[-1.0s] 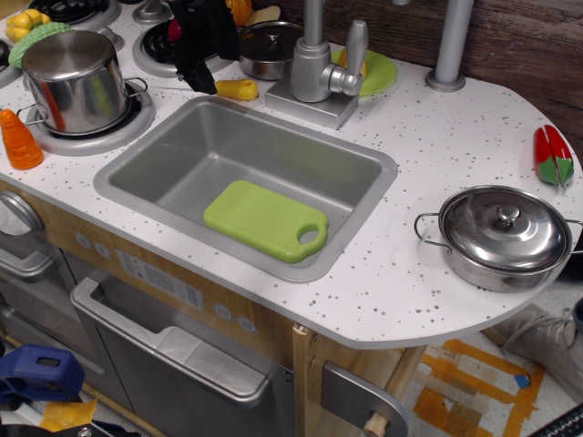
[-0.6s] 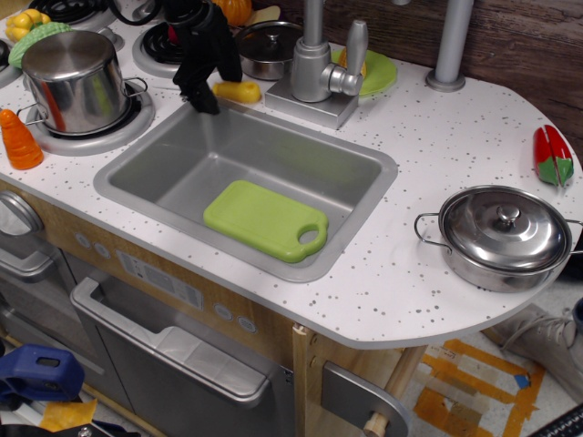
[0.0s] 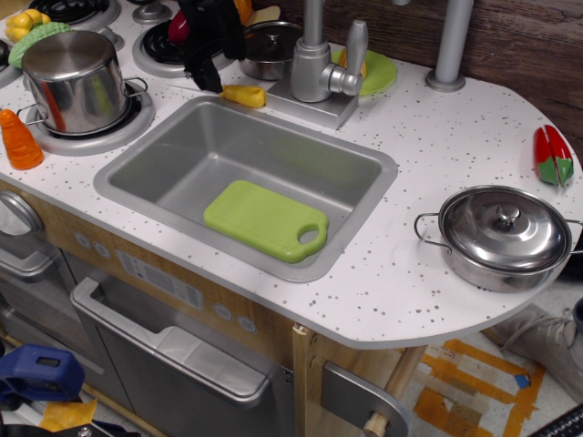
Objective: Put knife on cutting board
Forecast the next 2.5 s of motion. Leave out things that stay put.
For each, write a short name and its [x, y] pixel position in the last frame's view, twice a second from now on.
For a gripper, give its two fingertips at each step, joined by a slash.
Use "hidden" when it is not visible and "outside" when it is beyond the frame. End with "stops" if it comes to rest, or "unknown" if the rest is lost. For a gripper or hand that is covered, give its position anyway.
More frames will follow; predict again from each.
toy knife with yellow handle: [220, 92] [220, 92] [221, 90] [222, 89] [222, 104] [221, 123]
black robot gripper: [216, 91]/[238, 58] [224, 100]/[246, 68] [227, 98]/[246, 73] [230, 96]/[243, 79] [233, 112]/[244, 96] [235, 133]/[246, 115]

